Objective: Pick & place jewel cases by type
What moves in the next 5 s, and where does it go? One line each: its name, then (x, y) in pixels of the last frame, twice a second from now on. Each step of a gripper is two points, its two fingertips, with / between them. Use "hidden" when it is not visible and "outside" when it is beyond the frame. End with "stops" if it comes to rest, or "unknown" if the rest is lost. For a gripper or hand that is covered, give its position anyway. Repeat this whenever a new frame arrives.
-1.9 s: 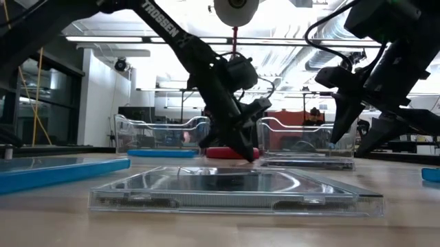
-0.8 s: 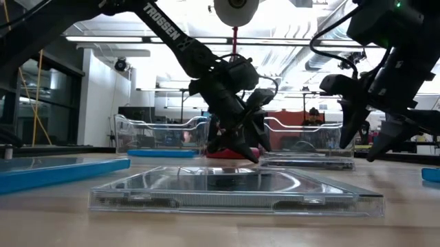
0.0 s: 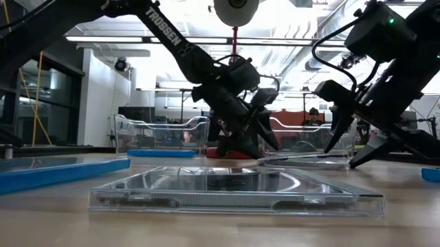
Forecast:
clear jewel case with black tray: (304, 161) (304, 161) (308, 160) (311, 156) (314, 152) (315, 151) (314, 152) (311, 153) (307, 163) stops
robot's left gripper: (274, 162)/(286, 148) (275, 163)/(287, 148) (278, 157)/(288, 141) (281, 135)/(290, 117) (281, 131)/(288, 113) (280, 134)/(282, 129) (280, 133)/(280, 133) (275, 135)/(275, 135) (264, 148)/(264, 148) (261, 159)/(261, 159) (269, 165)/(269, 165)
robot's right gripper: (329, 161)/(351, 174) (329, 162)/(352, 174) (335, 163)/(357, 176) (336, 163)/(359, 175) (337, 162)/(359, 174) (336, 161)/(358, 173) (336, 161)/(358, 173) (338, 161)/(360, 173) (339, 161)/(360, 173) (337, 163)/(361, 176) (332, 162)/(356, 175)

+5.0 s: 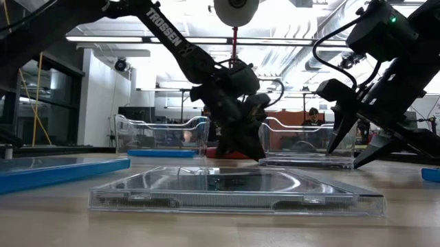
clear jewel case with black tray: (307, 161) (316, 156) (321, 148) (322, 145) (320, 148) (313, 165) (313, 165) (313, 165) (313, 165) (312, 165) (308, 165)
robot's left gripper: (269, 165)/(269, 165) (276, 149)/(276, 149) (288, 130)/(288, 130) (290, 123)/(290, 123) (293, 114)/(292, 109) (288, 133)/(288, 118) (245, 152)/(250, 141) (243, 158)/(251, 148) (238, 167)/(248, 156) (250, 170)/(263, 155) (247, 183)/(260, 170)
robot's right gripper: (332, 162)/(356, 175) (333, 162)/(356, 175) (334, 161)/(356, 174) (334, 161)/(356, 173) (334, 161)/(356, 173) (335, 161)/(357, 174) (336, 163)/(358, 175) (338, 164)/(360, 175) (366, 154)/(379, 159) (372, 171)/(372, 171) (349, 171)/(349, 171)

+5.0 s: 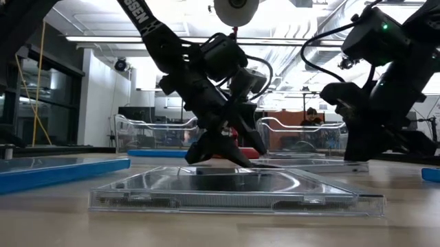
clear jewel case with black tray: (308, 165) (308, 163) (308, 149) (307, 145) (306, 141) (307, 138) (308, 138) (308, 138) (308, 139) (307, 138) (300, 134)
robot's left gripper: (247, 183)/(260, 170) (238, 192)/(251, 182) (237, 192)/(250, 183) (237, 192)/(250, 183) (238, 192)/(249, 183) (238, 192)/(249, 183) (238, 192)/(249, 183) (238, 192)/(249, 183) (242, 190)/(253, 181) (245, 188)/(256, 178) (229, 169)/(237, 163)
robot's right gripper: (349, 171)/(349, 171) (342, 163)/(342, 163) (332, 135)/(332, 135) (331, 124)/(331, 124) (322, 109)/(322, 109) (320, 100)/(328, 116) (309, 75)/(318, 100) (303, 77)/(312, 101) (293, 98)/(304, 120) (299, 116)/(300, 118) (298, 112)/(298, 112)

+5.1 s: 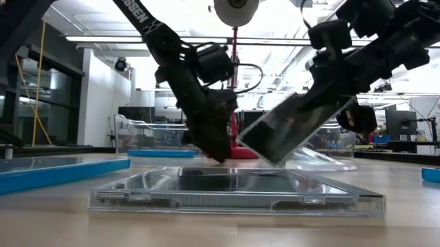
clear jewel case with black tray: (299, 133) (293, 119) (291, 114) (291, 112) (292, 113) (293, 115) (295, 117) (294, 118) (292, 119) stops
robot's left gripper: (221, 164)/(228, 159) (229, 140)/(232, 131) (234, 137)/(238, 128) (230, 143)/(235, 135) (232, 139)/(234, 127) (234, 130)/(232, 108) (243, 131)/(244, 106) (246, 118)/(241, 88) (249, 126)/(248, 99) (249, 130)/(250, 109) (250, 126)/(251, 120)
robot's right gripper: (298, 110)/(298, 110) (296, 94)/(296, 94) (295, 88)/(295, 88) (297, 89)/(297, 89) (301, 97)/(301, 97) (301, 100)/(301, 100) (301, 101)/(301, 101) (299, 105)/(299, 105) (299, 107)/(299, 107) (296, 104)/(296, 104) (296, 104)/(296, 104)

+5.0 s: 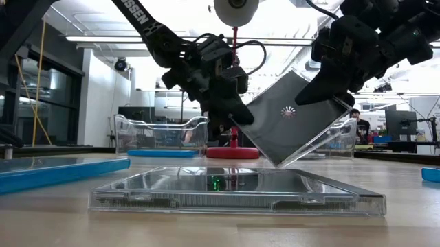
clear jewel case with black tray: (290, 119) (291, 120) (288, 117) (284, 124) (289, 118) hidden hidden hidden (313, 1) hidden hidden
robot's left gripper: (250, 126)/(251, 120) (250, 126)/(251, 123) (250, 126)/(251, 123) (249, 129)/(250, 126) (260, 116)/(260, 114) (285, 68)/(284, 65) outside outside outside outside outside
robot's right gripper: (296, 104)/(296, 104) (296, 104)/(296, 104) (296, 65)/(295, 83) (302, 18)/(299, 44) outside/(307, 22) (319, 5)/(324, 25) (326, 40)/(336, 55) (330, 71)/(341, 86) (328, 96)/(342, 110) (326, 123)/(341, 133) (323, 145)/(339, 153)

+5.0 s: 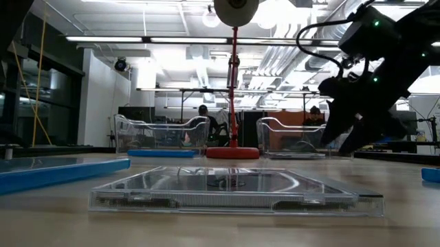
clear jewel case with black tray: hidden hidden hidden (304, 25) (306, 58) (305, 82) (298, 105) (294, 118) (295, 120) (296, 132) (295, 129)
robot's left gripper: outside outside outside (281, 37)/(281, 38) (278, 62)/(278, 63) (280, 87)/(280, 88) (273, 103)/(273, 104) (270, 115)/(270, 117) (274, 114)/(274, 117) (276, 113)/(275, 119) (281, 81)/(280, 87)
robot's right gripper: (323, 145)/(339, 153) (323, 154)/(339, 161) (322, 153)/(338, 162) (328, 153)/(346, 166) (343, 135)/(361, 159) (355, 115)/(371, 147) (384, 92)/(395, 134) (412, 83)/(422, 130) (418, 81)/(427, 129) (413, 81)/(423, 128) (413, 82)/(422, 129)

